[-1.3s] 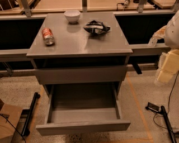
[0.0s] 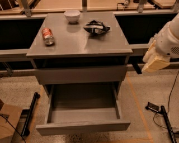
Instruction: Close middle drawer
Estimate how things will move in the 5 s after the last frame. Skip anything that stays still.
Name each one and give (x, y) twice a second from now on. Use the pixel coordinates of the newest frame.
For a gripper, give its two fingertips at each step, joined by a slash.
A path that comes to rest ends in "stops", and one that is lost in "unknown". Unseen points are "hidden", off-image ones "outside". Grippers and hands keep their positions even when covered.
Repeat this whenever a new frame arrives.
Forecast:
gray wooden drawer: (83, 109) (83, 109) (83, 109) (83, 109) (83, 109) (83, 109) (83, 109) (83, 107) (83, 104) (83, 103) (83, 98)
robot gripper: (143, 71)/(144, 60) (138, 78)/(139, 71) (133, 85)/(134, 81) (126, 99)/(126, 96) (119, 113)/(119, 111) (115, 124)/(114, 122) (113, 129)/(112, 127) (111, 133)/(110, 130) (111, 133)/(109, 131) (109, 131)/(108, 128) (107, 125)/(105, 122)

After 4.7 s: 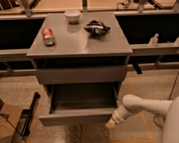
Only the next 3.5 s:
gray wooden drawer: (83, 103) (83, 97) (83, 95) (82, 93) (82, 92) (82, 90) stops
robot gripper: (108, 128)/(106, 126) (106, 121)/(105, 118) (104, 109)/(103, 107) (104, 105)/(102, 103) (103, 101)/(102, 99) (103, 98)/(101, 96) (102, 97)/(101, 95) (102, 96)/(101, 94)

